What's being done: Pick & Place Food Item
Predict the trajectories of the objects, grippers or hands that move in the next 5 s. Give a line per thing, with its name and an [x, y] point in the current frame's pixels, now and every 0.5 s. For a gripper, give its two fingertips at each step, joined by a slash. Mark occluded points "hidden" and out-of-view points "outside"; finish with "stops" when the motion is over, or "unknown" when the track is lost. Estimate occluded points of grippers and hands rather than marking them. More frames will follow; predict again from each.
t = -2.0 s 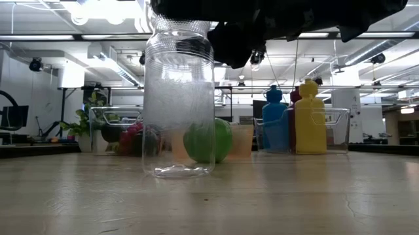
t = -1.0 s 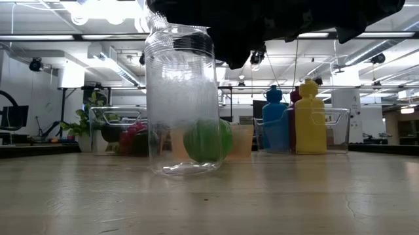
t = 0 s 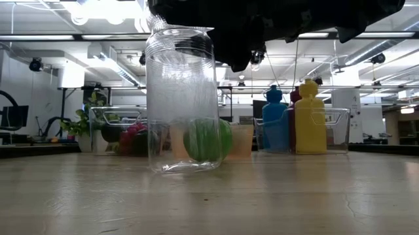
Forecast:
clear bottle with black cap: [182, 86] [182, 86] [183, 75] [210, 41] [249, 33] [280, 46] [289, 74] [290, 86] [290, 90] [289, 93] [291, 93]
robot's right gripper: [169, 21]/[176, 46] [169, 22]/[177, 46] [170, 17]/[179, 41] outside/[197, 13] outside [271, 21]/[288, 28] [279, 47]/[296, 50] [277, 60]/[295, 62] [277, 64]/[295, 66] stops

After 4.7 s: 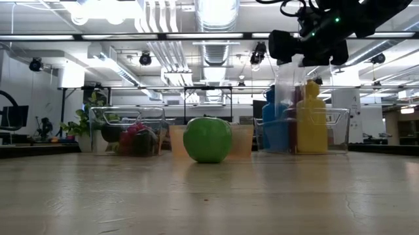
clear bottle with black cap: [290, 93] [292, 96] [293, 100] [292, 101] [294, 102] [298, 105] [297, 108] stops
robot's right gripper: [278, 63]/[297, 65] [278, 64]/[297, 65] [281, 69]/[300, 71] [281, 70]/[300, 71] [278, 70]/[297, 73] [276, 70]/[300, 73] [277, 65]/[300, 69] [280, 39]/[302, 47] [279, 15]/[288, 31] [283, 0]/[281, 23] [284, 0]/[281, 23]

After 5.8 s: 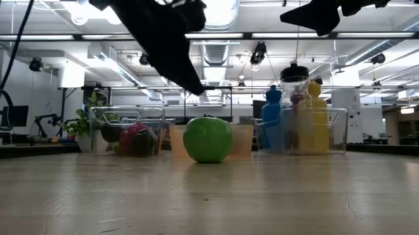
robot's left gripper: [198, 91]/[199, 89] [209, 107]/[211, 106] [206, 114]/[208, 113] [202, 110]/[201, 110] [201, 103]/[200, 102] [203, 107]/[202, 106] [203, 113]/[202, 112] [203, 112]/[203, 112] [202, 113]/[202, 113] [202, 113]/[202, 113] [205, 110]/[204, 110]

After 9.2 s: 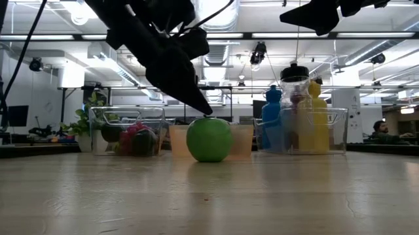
green apple: [209, 140] [209, 140] [210, 140] [216, 133] [205, 91] [169, 83] [150, 96] [136, 111] [134, 115] [131, 119] [130, 121]
robot's left gripper: [208, 112]/[207, 111] [206, 115]/[206, 115] [205, 117]/[205, 117] [210, 109]/[210, 109] [200, 72]/[200, 72] [165, 60]/[165, 60] [145, 85]/[145, 85] [136, 98]/[136, 98] [133, 101]/[136, 101] [131, 101]/[138, 101] [146, 87]/[151, 84]

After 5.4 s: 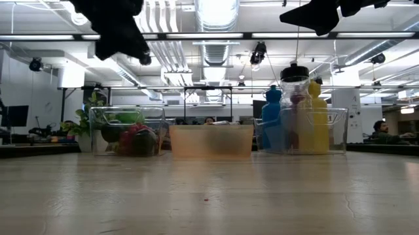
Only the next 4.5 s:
blue tuna can: hidden hidden hidden hidden hidden [45, 162] [116, 159] [155, 157] [164, 157] [164, 157]
robot's left gripper: [145, 61]/[148, 54] [61, 20]/[56, 9] outside outside outside [49, 145]/[49, 145] [131, 144]/[131, 144] [164, 145]/[164, 145] [176, 137]/[176, 137] [156, 102]/[156, 102]

